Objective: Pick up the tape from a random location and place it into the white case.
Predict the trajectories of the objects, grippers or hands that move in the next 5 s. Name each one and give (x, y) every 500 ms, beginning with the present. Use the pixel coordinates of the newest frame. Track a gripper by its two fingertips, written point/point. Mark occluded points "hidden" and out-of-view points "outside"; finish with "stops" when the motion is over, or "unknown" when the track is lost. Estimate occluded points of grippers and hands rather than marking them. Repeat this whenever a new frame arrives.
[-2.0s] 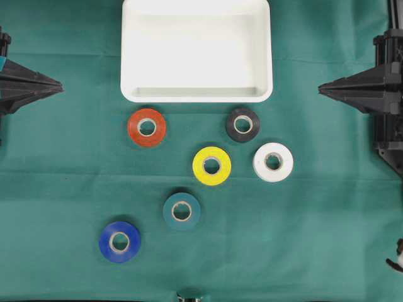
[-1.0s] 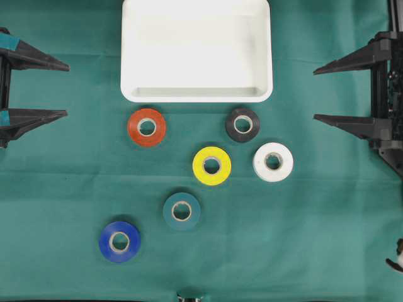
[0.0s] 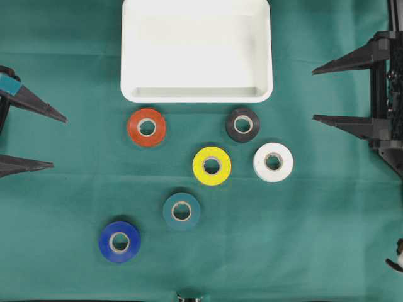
robot's left gripper: (69, 115)/(50, 172) (94, 122)/(76, 179) (162, 139)/(146, 197) (193, 148)/(178, 207) (190, 155)/(179, 209) (181, 159)/(178, 210) (181, 161)/(179, 213) (182, 164)/(180, 215) (182, 168)/(181, 218) (183, 177)/(181, 223) (184, 179)/(183, 222)
robot's right gripper: (319, 123)/(316, 67) (317, 123)/(314, 68) (317, 123)/(314, 68) (316, 123)/(314, 68) (314, 124)/(312, 70) (311, 126)/(308, 71) (307, 127)/(305, 74) (307, 127)/(305, 74) (307, 128)/(304, 75) (304, 129)/(302, 76) (302, 130)/(300, 78)

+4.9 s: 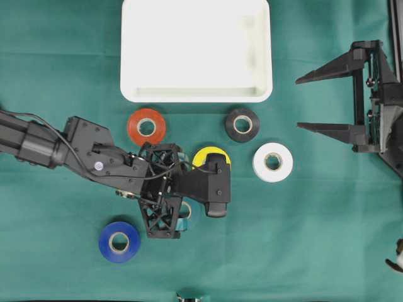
teal tape roll: (182, 211) (182, 211) (180, 211) (179, 212) (177, 214) (172, 217) (167, 219) (163, 215) (162, 214) (166, 202) (175, 164)
robot's left gripper: (183, 178)/(181, 221) (183, 179)/(181, 220) (179, 196)/(178, 206) (178, 197)/(178, 206) (175, 199)/(174, 208) (178, 199)/(177, 209) (176, 197)/(174, 209) (166, 190)/(165, 203) (166, 189)/(165, 202) (166, 189)/(165, 202) (177, 149)/(177, 161)

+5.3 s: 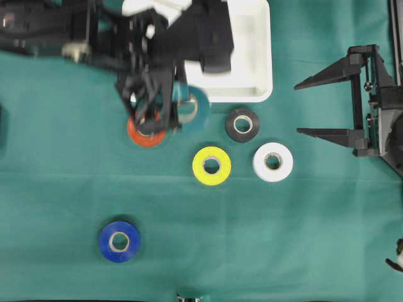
teal tape roll: (184, 109) (181, 59) (185, 28) (195, 24) (195, 24) (194, 46) (192, 53) (192, 57) (192, 60) (191, 63) (191, 63)
robot's left gripper: (184, 90)/(185, 101) (179, 15)/(181, 26) (185, 7)/(188, 18) (194, 4)/(197, 15) (194, 4)/(197, 15) (193, 28)/(195, 37) (191, 38)/(193, 46) (188, 29)/(195, 59) (184, 22)/(193, 61) outside/(193, 40) outside/(186, 26)

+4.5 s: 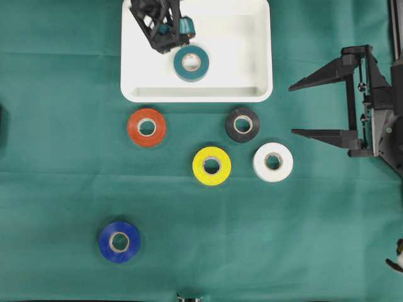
robot's left gripper: outside/(193, 39) outside/(186, 26) (189, 42)/(189, 96) (193, 88)/(186, 142) (151, 74)/(144, 131) (90, 58)/(85, 117) (76, 62)/(71, 120) stops
robot's right gripper: (296, 136)/(293, 84) (296, 136)/(292, 84) (296, 135)/(292, 84) (296, 136)/(292, 84) (298, 135)/(294, 82) (301, 134)/(297, 81) (306, 132)/(303, 79) (306, 132)/(302, 79) (307, 138)/(302, 85) (300, 139)/(295, 85) (251, 139)/(247, 85)

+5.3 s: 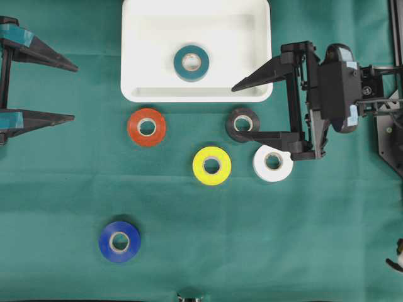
robot's left gripper: (79, 66)/(73, 124) (79, 66)/(74, 124) (87, 71)/(82, 127) stops
robot's right gripper: (239, 139)/(236, 85) (243, 139)/(241, 87) (247, 138)/(248, 90) (250, 137)/(252, 90) (250, 137)/(252, 89) (249, 138)/(253, 92) (243, 149)/(248, 108) (239, 156)/(244, 118) (238, 159)/(245, 122) (239, 156)/(245, 124) (244, 144)/(247, 129)

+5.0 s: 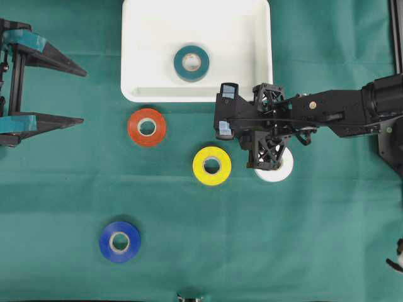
black tape roll: hidden hidden hidden hidden hidden hidden hidden hidden (292, 9) (283, 6) (255, 4)
robot's right gripper: (244, 144)/(247, 129) (244, 144)/(247, 130) (244, 141)/(247, 128) (249, 127)/(252, 112) (267, 115)/(270, 98) (269, 114)/(272, 97) (269, 111)/(272, 95) (270, 76)/(275, 60) (283, 26)/(290, 12) (269, 24)/(276, 10) (228, 15)/(234, 1)

